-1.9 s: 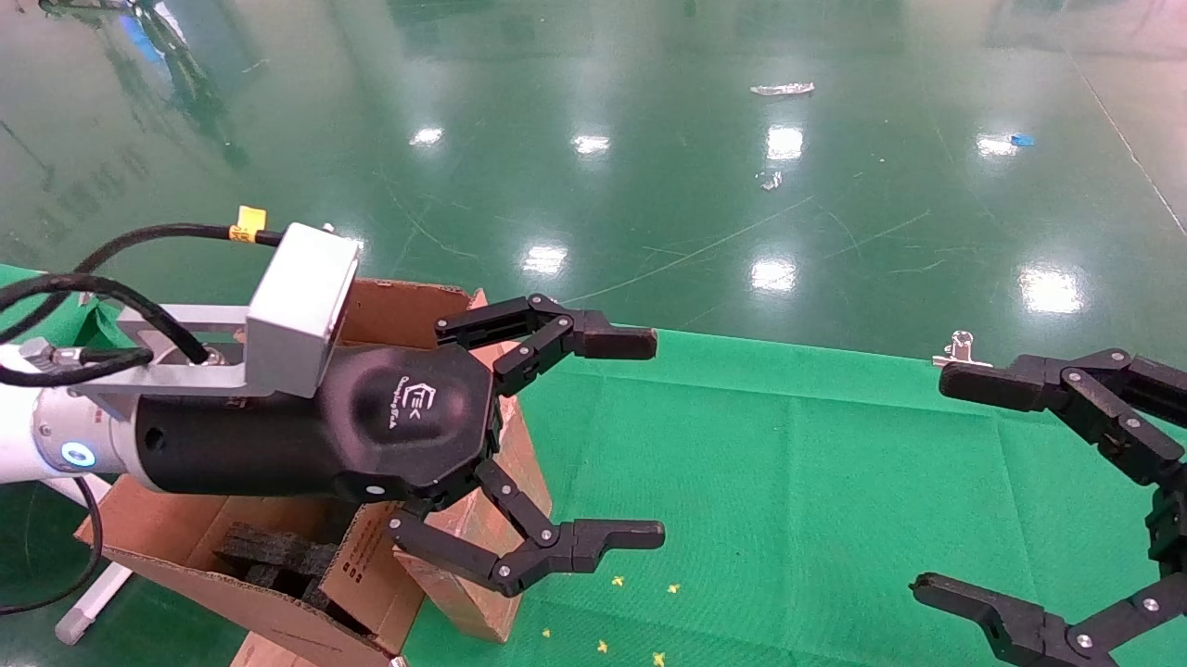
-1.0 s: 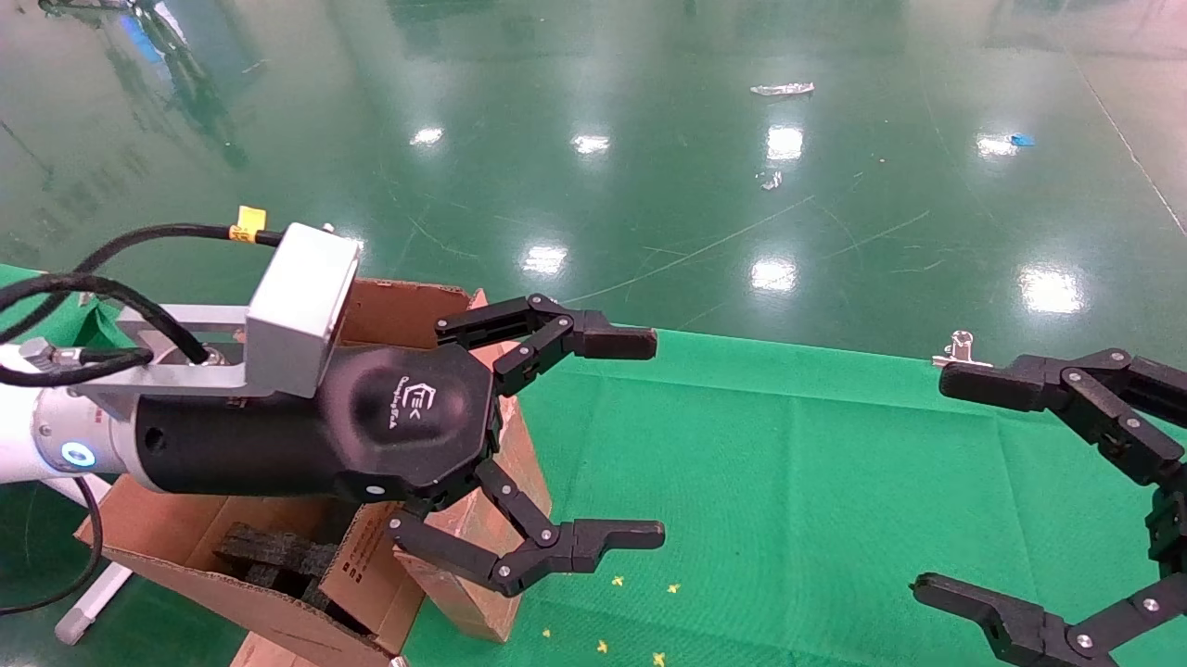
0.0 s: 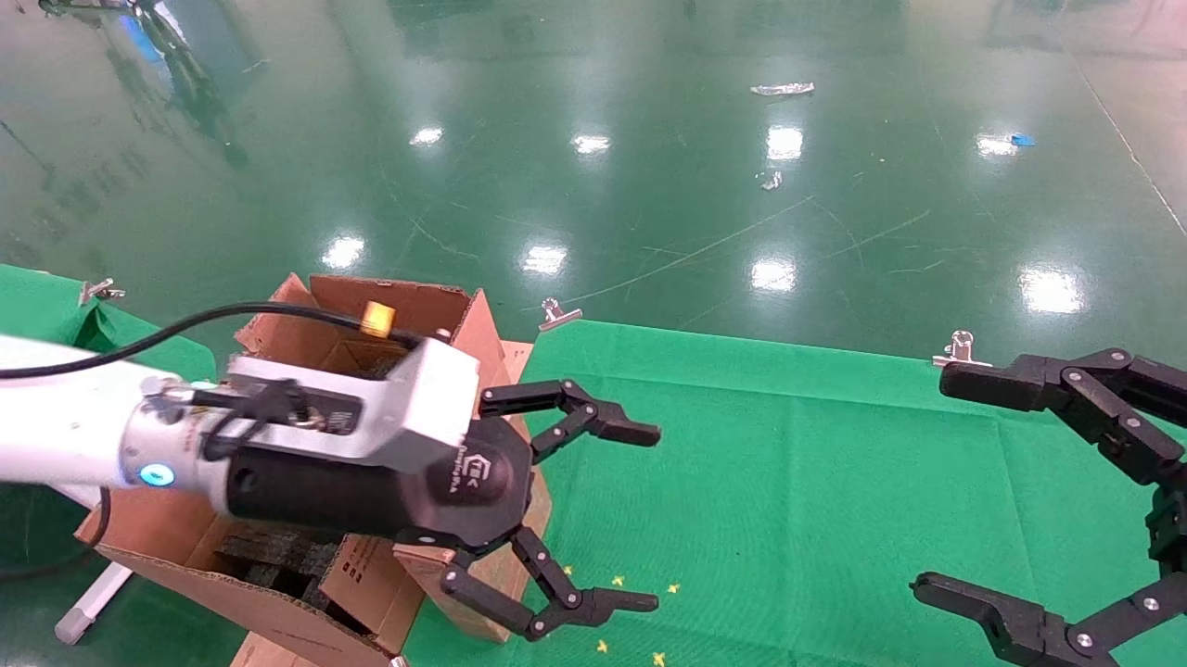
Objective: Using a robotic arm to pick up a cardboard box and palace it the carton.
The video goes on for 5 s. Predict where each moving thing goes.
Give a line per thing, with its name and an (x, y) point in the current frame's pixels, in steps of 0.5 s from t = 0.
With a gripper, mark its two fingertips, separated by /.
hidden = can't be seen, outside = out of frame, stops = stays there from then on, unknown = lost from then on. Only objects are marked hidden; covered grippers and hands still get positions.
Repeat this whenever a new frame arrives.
small taped cardboard box: (475, 513) (475, 513) (475, 513) (475, 513) (475, 513) (478, 513) (478, 513) (474, 513) (479, 512) (513, 480) (511, 360)
left gripper: (658, 437)/(657, 602) (599, 448)/(577, 582) (554, 436)/(536, 559) (509, 423)/(496, 536) (474, 430)/(475, 526) (469, 467)/(488, 533) (467, 497)/(498, 551) (465, 509)/(492, 549) (478, 508)/(483, 534) (510, 481)/(494, 503) (487, 366)/(466, 392)
right gripper: (940, 380)/(913, 587) (940, 380)/(913, 587) (940, 380)/(913, 587) (940, 380)/(913, 587) (940, 380)/(913, 587) (940, 380)/(913, 587) (940, 380)/(913, 587) (934, 384)/(906, 577) (914, 404)/(892, 541) (897, 433)/(884, 497) (892, 456)/(887, 472)

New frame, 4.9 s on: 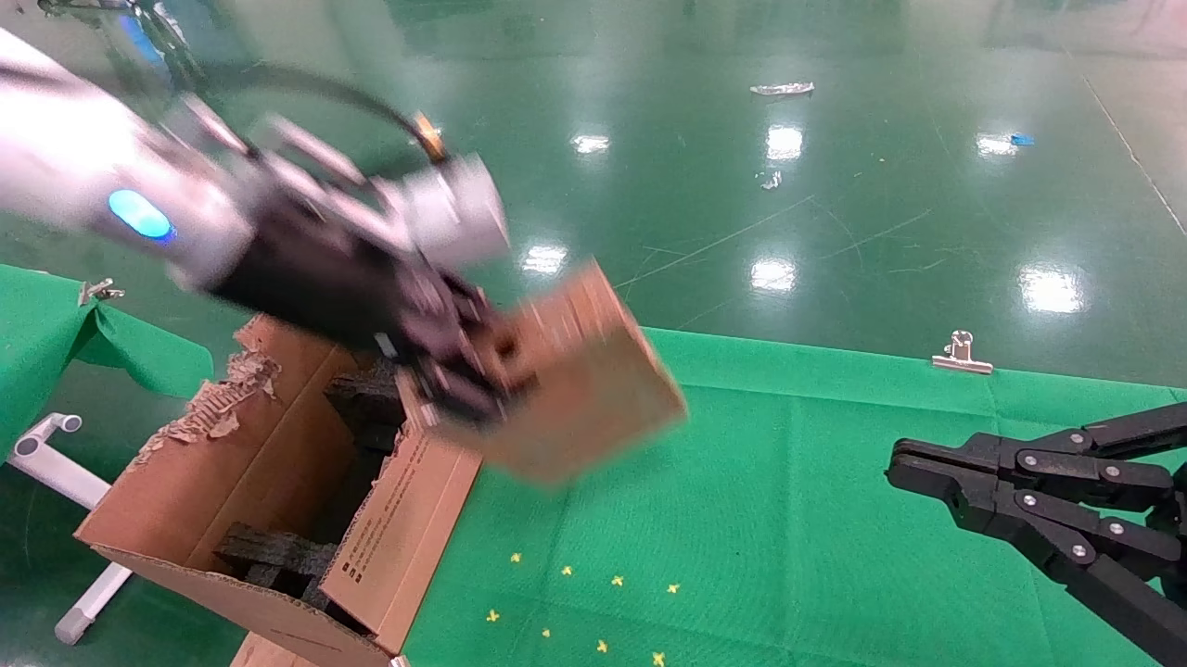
small taped cardboard box: (549, 376) (360, 295) (263, 322) (241, 380) (240, 420) (243, 451) (252, 447) (280, 444) (297, 461) stops
left gripper: (525, 385)/(501, 413) (337, 290)/(326, 306) (250, 304)/(247, 313) (238, 358)/(237, 365) (241, 398)/(237, 407) (245, 433)/(240, 444) (260, 434)/(256, 446) (299, 437)/(299, 448) (317, 459)/(324, 472) (313, 434)/(331, 451) (315, 367)/(343, 393)
right gripper: (892, 456)/(887, 472) (892, 456)/(887, 471) (892, 452)/(885, 475) (898, 430)/(884, 502) (916, 401)/(893, 547) (935, 383)/(907, 580) (940, 380)/(913, 587) stops

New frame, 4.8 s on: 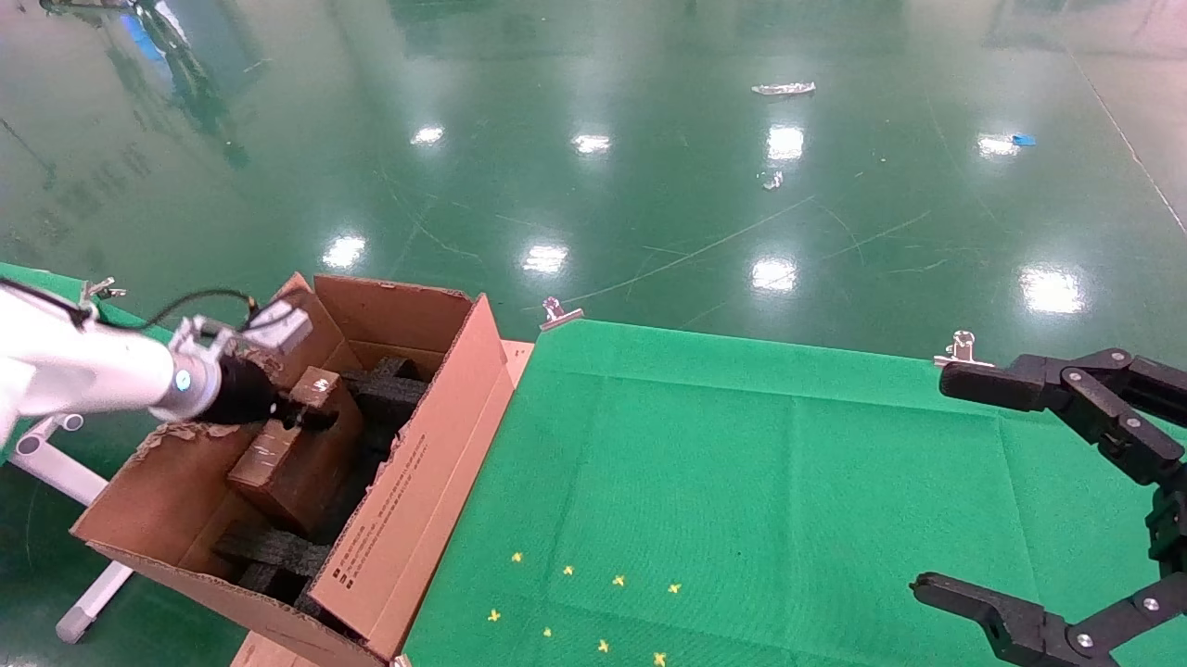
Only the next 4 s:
small taped cardboard box: (299, 454) (309, 468) (319, 482) stops
left gripper: (313, 400)/(336, 421) (317, 318)/(353, 351) (320, 235)/(371, 282) (408, 214)/(459, 269) (533, 265)/(573, 332) (608, 291)/(637, 390) (646, 326)/(661, 486) (658, 354)/(663, 556) (657, 348)/(664, 543)

